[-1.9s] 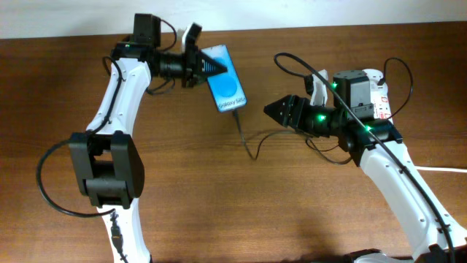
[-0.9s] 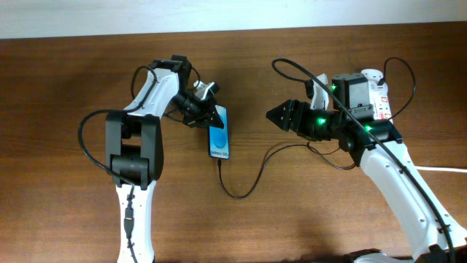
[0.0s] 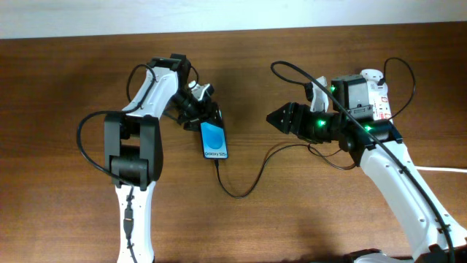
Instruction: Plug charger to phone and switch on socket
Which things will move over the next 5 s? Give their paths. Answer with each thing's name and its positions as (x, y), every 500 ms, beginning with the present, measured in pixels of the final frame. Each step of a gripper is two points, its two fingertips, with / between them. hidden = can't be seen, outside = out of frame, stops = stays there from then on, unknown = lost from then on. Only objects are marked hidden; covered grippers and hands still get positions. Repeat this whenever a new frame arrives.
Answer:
robot's left gripper: (208, 131)/(223, 126) (184, 120)/(203, 117) (105, 37)/(145, 28) (98, 33)/(141, 24) stops
robot's right gripper: (269, 117)/(286, 124) (270, 126)/(288, 131) (296, 122)/(322, 125) (381, 126)/(412, 143) (409, 116)/(440, 139) (457, 99)/outside (408, 84)/(427, 103) (389, 93)/(409, 109) (388, 95)/(408, 111) (387, 96)/(408, 112) (395, 101)/(419, 122)

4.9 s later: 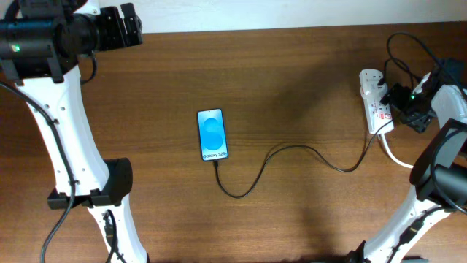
robot's left gripper: (98, 33)/(141, 24) (98, 33)/(141, 24) (98, 33)/(141, 24) (98, 33)/(141, 24) (98, 33)/(141, 24) (98, 33)/(141, 24) (98, 33)/(141, 24) (98, 33)/(141, 24) (98, 33)/(141, 24) (96, 34)/(139, 25) (109, 104)/(148, 96)
robot's right gripper: (385, 99)/(409, 118) (459, 69)/outside (382, 59)/(420, 74) (332, 82)/(372, 86) (348, 107)/(395, 105) (348, 123)/(397, 115) (338, 151)/(383, 143) (333, 153)/(376, 145) (322, 162)/(361, 153) stops

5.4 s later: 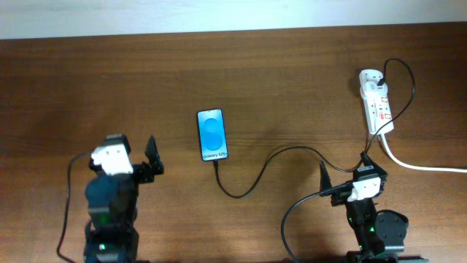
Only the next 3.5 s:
robot's left gripper: (113, 144)/(151, 138) (114, 156)/(155, 155) (118, 167)/(158, 167) stops

